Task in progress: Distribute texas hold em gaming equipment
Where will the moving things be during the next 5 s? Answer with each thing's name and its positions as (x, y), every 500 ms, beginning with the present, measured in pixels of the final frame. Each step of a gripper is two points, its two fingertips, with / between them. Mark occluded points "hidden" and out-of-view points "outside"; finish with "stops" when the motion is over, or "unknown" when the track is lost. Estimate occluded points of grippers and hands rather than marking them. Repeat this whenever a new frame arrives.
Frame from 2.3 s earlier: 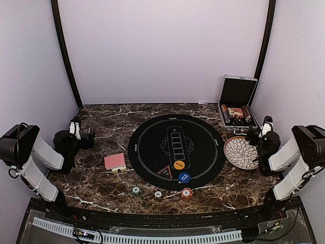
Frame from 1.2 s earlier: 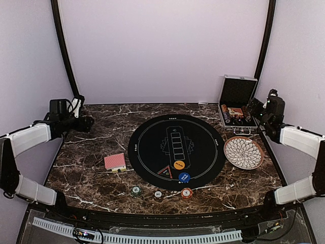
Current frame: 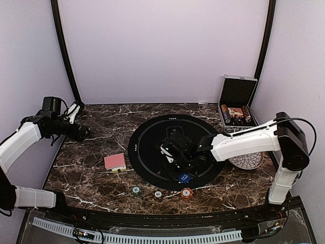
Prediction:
red and black triangular all-in marker: (166, 172) (166, 172) (164, 172) (157, 166) (146, 157) (138, 151) stops
robot's left gripper: (75, 125)/(90, 133) (75, 125)/(90, 134) (75, 125)/(90, 134) (75, 126)/(90, 134) (75, 127)/(90, 135) (76, 127)/(90, 136) (76, 129)/(91, 138) stops
robot's right gripper: (162, 174)/(172, 167) (163, 180)/(171, 174) (163, 178)/(170, 173) (158, 173)/(164, 169) (148, 160)/(153, 157) (138, 154)/(144, 150) (159, 155)/(173, 147) (175, 171)/(187, 165) (175, 169)/(183, 165) (172, 161)/(179, 158) (171, 146)/(178, 144)

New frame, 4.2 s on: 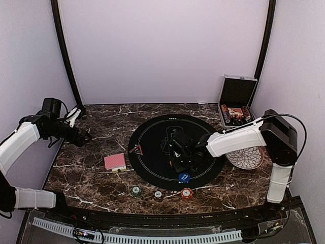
orange big blind button: (175, 163) hidden hidden hidden (170, 126) stops
blue small blind button: (184, 177) (184, 177) (184, 177) (184, 177) (184, 177) (184, 177) hidden hidden (192, 172) hidden hidden
robot's right gripper: (174, 166)/(181, 162) (170, 154)/(177, 151) (169, 138)/(176, 137) (168, 129)/(175, 128) (171, 132)/(182, 130) (173, 170)/(183, 162) (176, 177)/(186, 169) (184, 177)/(192, 170) (189, 173)/(199, 165) (182, 180)/(196, 166) (179, 198)/(193, 181)

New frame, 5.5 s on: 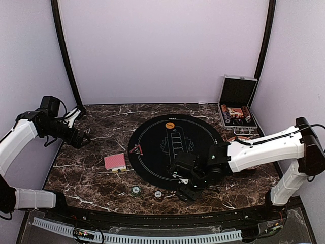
robot's right gripper: (180, 199)/(192, 183) (181, 198)/(191, 185) (182, 197)/(189, 187) (182, 198)/(190, 187) (183, 196)/(189, 187) (183, 195)/(189, 188) (175, 171)/(182, 164) (179, 126)/(186, 123) (178, 125)/(185, 123) (178, 130)/(184, 128) (176, 128)/(186, 125)

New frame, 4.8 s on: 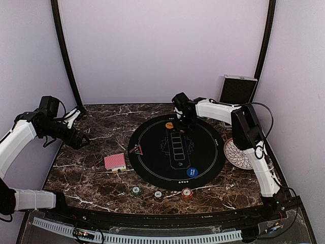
robot's right gripper: (176, 130)/(187, 127) (173, 120)/(187, 115) (177, 173)/(193, 159) (179, 194)/(194, 180) (178, 197)/(191, 185) (180, 198)/(190, 187) (182, 197)/(190, 189) (182, 197)/(189, 190) (183, 196)/(189, 189) (169, 184)/(175, 177) (142, 175)/(148, 170)

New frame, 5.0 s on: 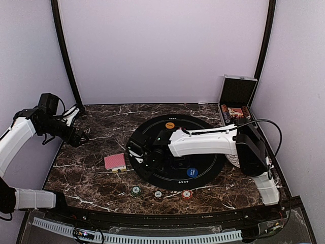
robot's right gripper: (141, 175)/(147, 169) (136, 168)/(143, 163) (137, 168)/(147, 161) (159, 170)/(174, 158) (179, 198)/(193, 182) (179, 202)/(191, 187) (179, 200)/(187, 190) (180, 199)/(188, 190) (182, 197)/(188, 190) (177, 176)/(184, 170) (175, 174)/(182, 169)

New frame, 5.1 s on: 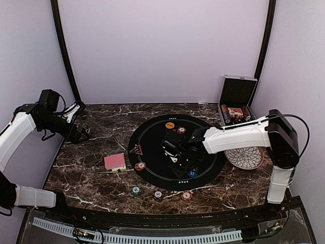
robot's right gripper: (174, 174)/(181, 169) (176, 177)/(183, 172) (175, 178)/(184, 171) (160, 178)/(173, 167) (155, 195)/(166, 180) (152, 198)/(162, 182) (154, 200)/(162, 186) (155, 198)/(160, 189) (154, 196)/(159, 189) (151, 185)/(157, 177) (159, 135)/(166, 131)

